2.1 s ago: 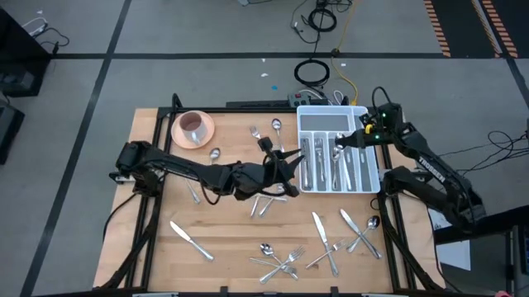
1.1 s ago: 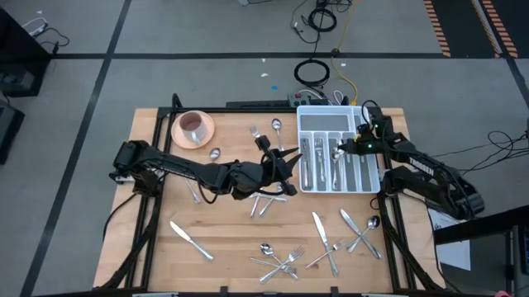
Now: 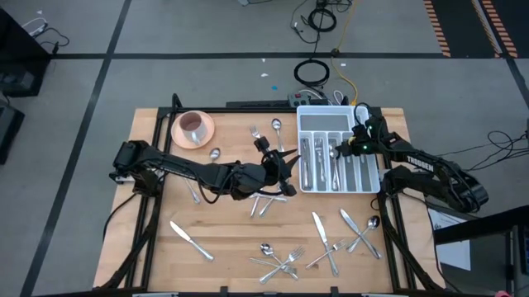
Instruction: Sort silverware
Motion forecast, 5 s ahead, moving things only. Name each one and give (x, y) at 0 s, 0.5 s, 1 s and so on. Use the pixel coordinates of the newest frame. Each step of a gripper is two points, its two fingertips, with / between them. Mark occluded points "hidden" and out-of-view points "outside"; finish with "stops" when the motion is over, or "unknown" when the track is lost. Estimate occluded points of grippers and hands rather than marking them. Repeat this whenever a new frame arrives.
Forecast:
robot's left gripper: (298, 149)/(301, 155) (300, 150)/(303, 157) (264, 156)/(261, 164) (232, 157)/(228, 164) (237, 156)/(234, 163) (242, 129)/(242, 136) (238, 98)/(239, 104) (233, 132)/(233, 138) (216, 139)/(215, 145) stops
robot's right gripper: (336, 149)/(338, 149) (338, 133)/(341, 131) (354, 133)/(356, 129) (383, 175)/(382, 169) (393, 167)/(390, 159) (387, 131)/(383, 122) (339, 137)/(332, 131) (353, 201)/(353, 194) (348, 219)/(354, 211) (341, 217)/(351, 209) (344, 227)/(354, 218)

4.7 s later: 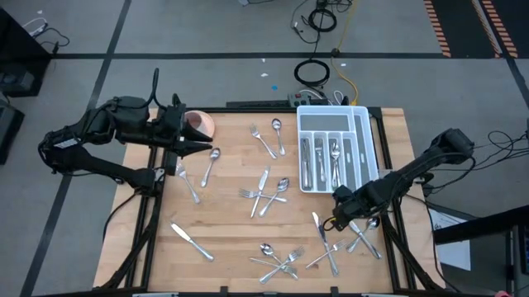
silver knife: (360, 233) (360, 233) (357, 232) (347, 219) (333, 189) (315, 163) (307, 158) (307, 160) stops
robot's left gripper: (214, 140)/(213, 146) (213, 141)/(213, 147) (213, 141)/(213, 147) (213, 141)/(213, 147) (213, 141)/(213, 147) (213, 141)/(213, 147) (213, 142)/(212, 148) (213, 141)/(212, 147) (213, 140)/(213, 146) (213, 140)/(213, 146) (229, 151)/(230, 157)
robot's right gripper: (338, 221)/(348, 212) (347, 227)/(354, 222) (349, 224)/(350, 224) (337, 212)/(337, 211) (328, 177)/(329, 177) (309, 149)/(310, 149) (298, 145)/(299, 145) (304, 149)/(305, 149) (297, 147)/(306, 144) (318, 173)/(321, 164) (319, 205)/(321, 194)

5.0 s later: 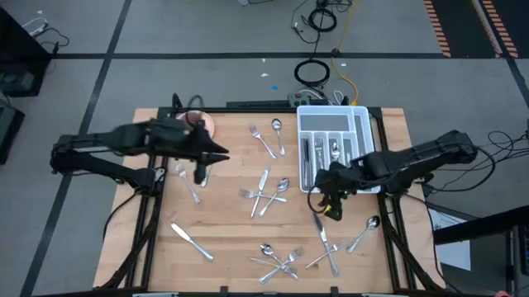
robot's left gripper: (229, 151)/(230, 157) (247, 143)/(247, 148) (263, 143)/(261, 147) (261, 135)/(258, 138) (262, 140)/(259, 143) (264, 137)/(261, 140) (264, 139)/(262, 141) (261, 135)/(261, 136) (259, 110)/(259, 112) (256, 104)/(257, 106) (244, 98)/(249, 101)
robot's right gripper: (319, 205)/(321, 194) (333, 209)/(336, 198) (337, 216)/(340, 205) (336, 220)/(339, 208) (332, 216)/(335, 205) (329, 216)/(333, 205) (328, 217)/(332, 205) (328, 216)/(331, 205) (329, 216)/(332, 205) (331, 224)/(336, 214) (327, 234)/(332, 223)

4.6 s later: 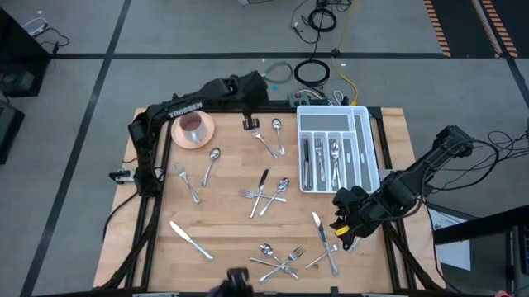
silver fork: (264, 143) (264, 143) (264, 143) (267, 147) (266, 142) (266, 136) (289, 126) (311, 127) (316, 140) (316, 155) (318, 160)
robot's left gripper: (254, 103)/(255, 105) (245, 102)/(250, 106) (246, 121)/(251, 127) (253, 131)/(255, 132) (258, 128)/(258, 128) (248, 118)/(248, 118) (270, 108)/(270, 108) (299, 104)/(299, 104) (306, 125)/(306, 125) (311, 139)/(311, 139) (314, 147)/(314, 147)
robot's right gripper: (331, 226)/(336, 215) (326, 234)/(331, 223) (322, 239)/(327, 229) (323, 240)/(328, 229) (324, 241)/(330, 230) (337, 246)/(342, 236) (345, 250)/(350, 239) (345, 250)/(349, 238) (345, 249)/(350, 238) (341, 242)/(347, 232) (340, 242)/(346, 233)

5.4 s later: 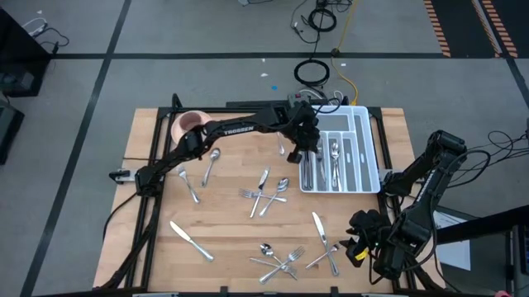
robot's left gripper: (317, 152)/(317, 152) (319, 151)/(319, 151) (319, 145)/(318, 146) (310, 147)/(310, 149) (316, 138)/(315, 142) (300, 132)/(302, 136) (294, 148)/(296, 151) (302, 149)/(304, 153) (312, 145)/(313, 149) (315, 143)/(317, 147) (319, 141)/(321, 145)

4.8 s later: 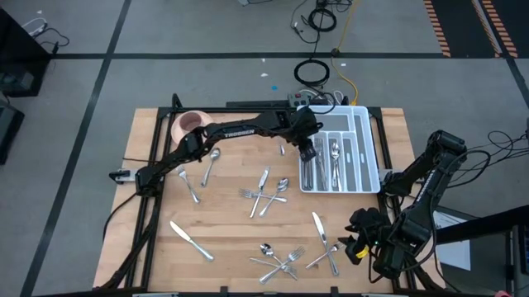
robot's left gripper: (311, 143)/(313, 147) (321, 144)/(323, 148) (317, 148)/(319, 151) (318, 149)/(318, 149) (319, 148)/(319, 148) (318, 147)/(320, 152) (318, 151)/(318, 151) (320, 142)/(320, 142) (284, 113)/(286, 116) (243, 94)/(245, 96) (228, 99)/(230, 103)
robot's right gripper: (339, 239)/(345, 229) (339, 238)/(345, 229) (338, 240)/(345, 231) (338, 240)/(345, 231) (339, 240)/(345, 230) (338, 239)/(345, 230) (338, 239)/(345, 230) (338, 223)/(345, 214) (340, 160)/(352, 157) (324, 141)/(336, 138) (327, 155)/(328, 144)

